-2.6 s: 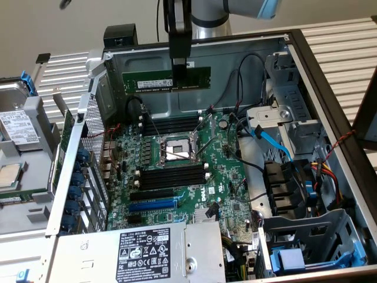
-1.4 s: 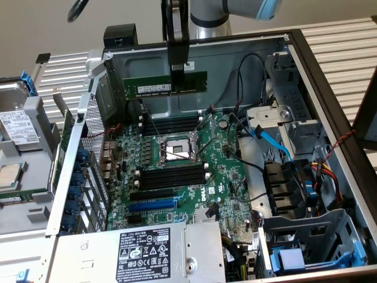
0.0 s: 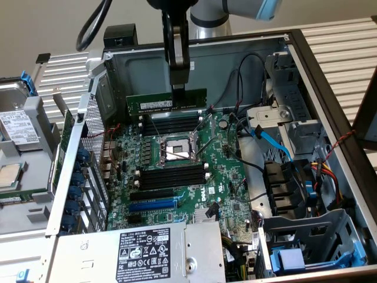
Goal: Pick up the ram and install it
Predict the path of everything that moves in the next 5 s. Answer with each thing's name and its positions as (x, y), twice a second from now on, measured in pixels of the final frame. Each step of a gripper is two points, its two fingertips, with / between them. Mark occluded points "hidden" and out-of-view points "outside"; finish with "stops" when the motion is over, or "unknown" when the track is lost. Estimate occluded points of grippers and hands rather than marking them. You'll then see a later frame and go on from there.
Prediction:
green RAM stick: (167, 101) (167, 100) (167, 102) (167, 107) (167, 110) (167, 113) (167, 116) (167, 117) (168, 119) (168, 123) (168, 129)
black two-finger gripper: (179, 100)/(179, 97) (178, 99)/(178, 96) (178, 101)/(178, 98) (178, 105)/(178, 102) (178, 108)/(178, 105) (178, 112)/(178, 109) (178, 114)/(178, 111) (178, 115)/(178, 112) (178, 117)/(178, 114) (178, 121)/(178, 118) (179, 127)/(179, 124)

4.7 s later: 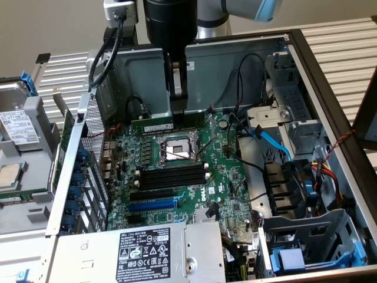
green RAM stick: (168, 125) (169, 130) (169, 134) (170, 140) (171, 146) (171, 148) (171, 150) (171, 152) (171, 154) (171, 156) (171, 159)
black two-finger gripper: (178, 123)/(178, 120) (179, 129)/(179, 126) (180, 133)/(180, 130) (180, 139)/(180, 136) (181, 144)/(181, 141) (180, 146)/(180, 143) (180, 148)/(180, 145) (181, 150)/(181, 148) (181, 153)/(181, 150) (181, 154)/(181, 152) (181, 157)/(181, 154)

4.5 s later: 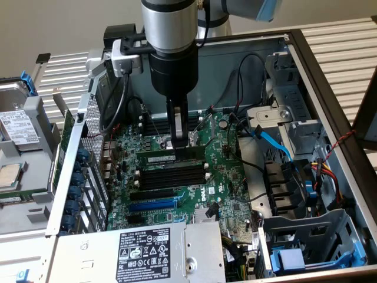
green RAM stick: (171, 156) (171, 159) (171, 161) (171, 163) (172, 164) (172, 165) (172, 166) stops
black two-finger gripper: (181, 154)/(181, 152) (181, 157)/(181, 154) (181, 160)/(181, 157) (181, 162)/(181, 159) (182, 163)/(182, 160) (182, 165)/(182, 162) (181, 165)/(181, 162) stops

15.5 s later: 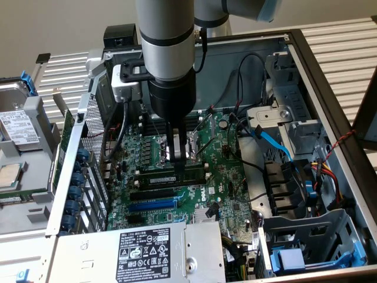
black two-finger gripper: (180, 174)/(178, 162) (179, 173)/(178, 160) (179, 172)/(178, 160) (179, 172)/(178, 160) (178, 172)/(177, 160) (178, 169)/(177, 161) (176, 166)/(176, 162) (175, 165)/(175, 163) (174, 165)/(174, 163) stops

